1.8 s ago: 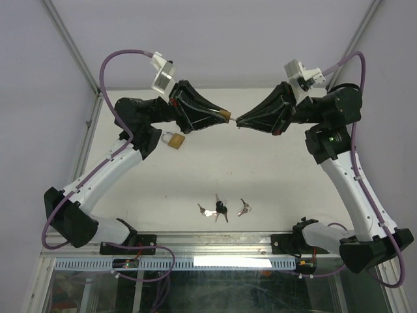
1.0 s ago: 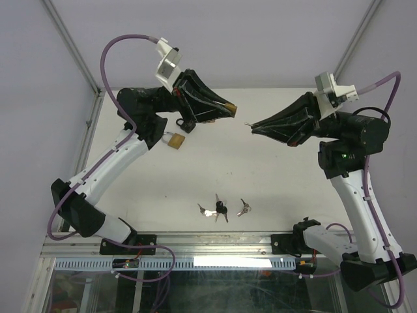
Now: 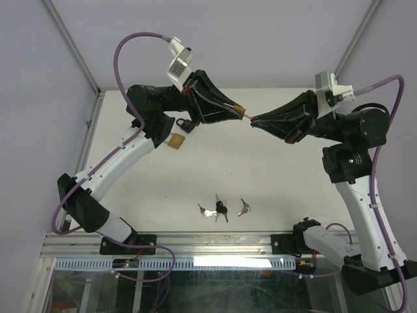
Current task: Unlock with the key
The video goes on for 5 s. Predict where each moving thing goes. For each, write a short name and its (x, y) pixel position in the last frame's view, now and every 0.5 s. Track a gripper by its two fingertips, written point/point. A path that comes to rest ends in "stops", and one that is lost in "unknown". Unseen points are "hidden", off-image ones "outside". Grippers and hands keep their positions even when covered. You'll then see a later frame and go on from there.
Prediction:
small brass padlock with long shackle: (235, 110) (235, 110) (235, 110) (235, 110) (235, 109) (236, 108) (231, 110) (223, 114) (223, 115) (222, 115) (219, 113)
small keys on a ring: (250, 119) (250, 119) (250, 119) (249, 119) (248, 117) (249, 117) (241, 118) (237, 123) (236, 125) (236, 126) (234, 122)
robot's left gripper: (242, 112)/(241, 114) (242, 112)/(241, 114) (242, 112)/(241, 114) (242, 112)/(241, 113) (243, 112)/(242, 113) (245, 109)/(244, 111) (239, 113)/(239, 114) (229, 116)/(229, 118) stops
robot's right gripper: (252, 118)/(252, 118) (252, 119)/(252, 118) (251, 119)/(251, 118) (250, 118)/(250, 118) (248, 116)/(248, 115) (244, 112)/(244, 111) (253, 123)/(255, 97) (241, 113)/(241, 106) (235, 118)/(235, 111) (233, 120)/(234, 118) (231, 116)/(231, 116)

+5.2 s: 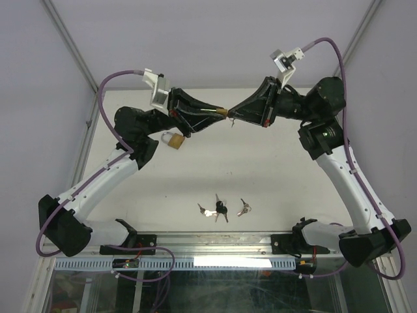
small brass padlock with long shackle: (216, 112) (214, 119) (215, 128) (215, 128) (215, 127) (216, 128) (216, 126) (217, 122) (217, 119) (215, 121) (211, 123)
small keys on a ring: (232, 120) (232, 125) (227, 136) (226, 137) (225, 136) (226, 134) hidden hidden (233, 128) (232, 129) (226, 132)
robot's left gripper: (226, 113)/(226, 115) (223, 119)/(223, 122) (221, 131)/(221, 133) (222, 131)/(222, 132) (222, 129)/(222, 130) (222, 129)/(222, 130) (223, 128)/(223, 129) (222, 123)/(223, 129) (207, 107)/(211, 131) (203, 113)/(203, 129) (214, 122)/(213, 134)
robot's right gripper: (226, 112)/(226, 112) (224, 118)/(224, 118) (229, 136)/(228, 128) (222, 138)/(222, 137) (221, 134)/(221, 133) (220, 141)/(220, 132) (217, 136)/(217, 134) (217, 131)/(217, 130) (222, 125)/(222, 123) (222, 125)/(222, 124) (213, 131)/(213, 130)

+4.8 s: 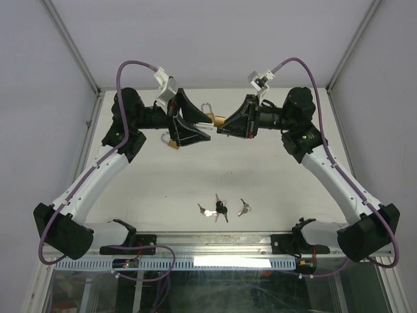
small brass padlock with long shackle: (212, 123) (209, 124) (207, 126) (175, 150) (160, 165) (157, 169) stops
small keys on a ring: (228, 131) (222, 134) (218, 130) (185, 152) (169, 167) (167, 168) (164, 165) stops
large brass padlock: (173, 140) (173, 140) (173, 140) (173, 140) (173, 140) (173, 140) (173, 140) (173, 140) (173, 140) (175, 142) (178, 154)
robot's left gripper: (212, 121)/(211, 136) (216, 125)/(215, 128) (211, 127)/(211, 128) (178, 150)/(179, 150) (164, 167)/(164, 167) (161, 167)/(166, 164) (136, 149)/(149, 149) (150, 125)/(163, 130) (156, 131)/(168, 136) (166, 135)/(166, 136) (167, 148)/(167, 149)
robot's right gripper: (217, 129)/(217, 127) (211, 132)/(211, 131) (211, 139)/(213, 126) (221, 140)/(229, 131) (222, 143)/(231, 133) (221, 143)/(230, 133) (215, 137)/(230, 130) (213, 146)/(230, 138) (211, 147)/(229, 139) (210, 147)/(227, 138) (205, 152)/(220, 144)

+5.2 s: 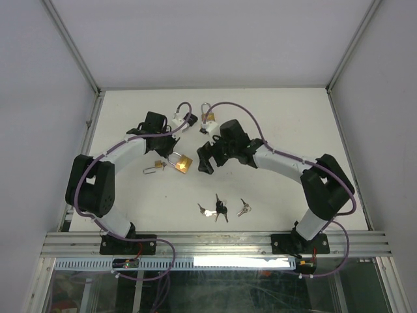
large brass padlock: (180, 162) (181, 163) (181, 164) (182, 164) (182, 164) (184, 165) (192, 169) (189, 166) (187, 163) (176, 167) (160, 176)
robot's left gripper: (172, 152)/(172, 153) (173, 153)/(173, 154) (147, 139)/(164, 145) (140, 132)/(160, 138) (139, 131)/(159, 136) (143, 128)/(160, 134) (155, 134)/(161, 145) (173, 144)/(170, 168) (181, 151)/(179, 164) (180, 155)/(180, 157) (164, 169)/(164, 170)
robot's right gripper: (199, 169)/(211, 155) (180, 173)/(190, 155) (175, 171)/(183, 156) (182, 174)/(191, 157) (185, 173)/(193, 160) (184, 172)/(191, 160) (198, 176)/(206, 171) (198, 174)/(200, 169) (196, 171)/(196, 166) (197, 167)/(198, 162) (215, 140)/(230, 131)

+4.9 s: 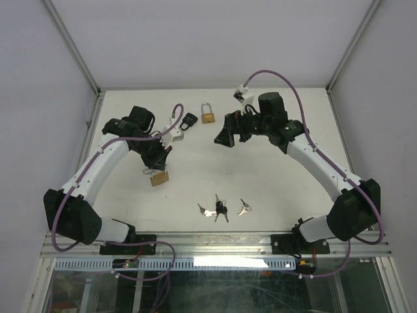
large brass padlock: (159, 176) (166, 177) (172, 177) stops
silver keys on a ring: (207, 211) (207, 211) (207, 211) (207, 211) (207, 211) (207, 211) (204, 210) (201, 176) (204, 149) (204, 143) (205, 139)
robot's left gripper: (164, 168)/(165, 169) (171, 171)/(172, 172) (174, 170)/(175, 171) (169, 155)/(186, 166) (159, 132)/(180, 142) (156, 131)/(178, 140) (158, 130)/(179, 140) (179, 126)/(188, 150) (189, 141)/(189, 158) (201, 144)/(201, 153) (205, 144)/(205, 151)
robot's right gripper: (215, 140)/(229, 131) (219, 141)/(234, 132) (220, 144)/(236, 135) (203, 182)/(215, 172) (205, 219)/(209, 214) (202, 214)/(205, 210) (204, 212)/(205, 212) (201, 177)/(201, 177) (206, 144)/(206, 144) (204, 138)/(204, 138) (207, 134)/(207, 133)

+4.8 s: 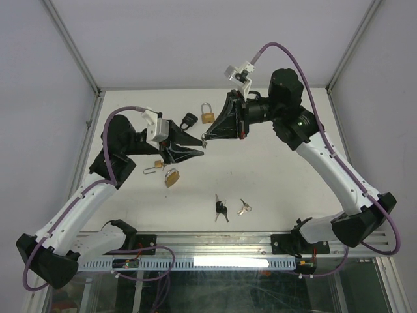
silver keys on a ring: (205, 140) (206, 137) (211, 138) (214, 138) (214, 137) (214, 135) (215, 138) (216, 142) (215, 145) (214, 143) (213, 135)
robot's left gripper: (204, 143)/(204, 151) (208, 140)/(208, 149) (208, 140)/(208, 141) (207, 143)/(207, 144) (211, 140)/(212, 147) (213, 137)/(214, 142) (214, 141)/(214, 142) (212, 144)/(212, 145) (212, 149)/(212, 150) (215, 146)/(215, 147) (213, 142)/(215, 151)
robot's right gripper: (205, 135)/(205, 135) (207, 132)/(207, 132) (211, 130)/(211, 130) (215, 134)/(215, 134) (215, 132)/(215, 132) (214, 130)/(214, 130) (215, 131)/(215, 131) (218, 136)/(218, 136) (216, 140)/(216, 140) (213, 140)/(213, 140) (213, 128)/(213, 128)

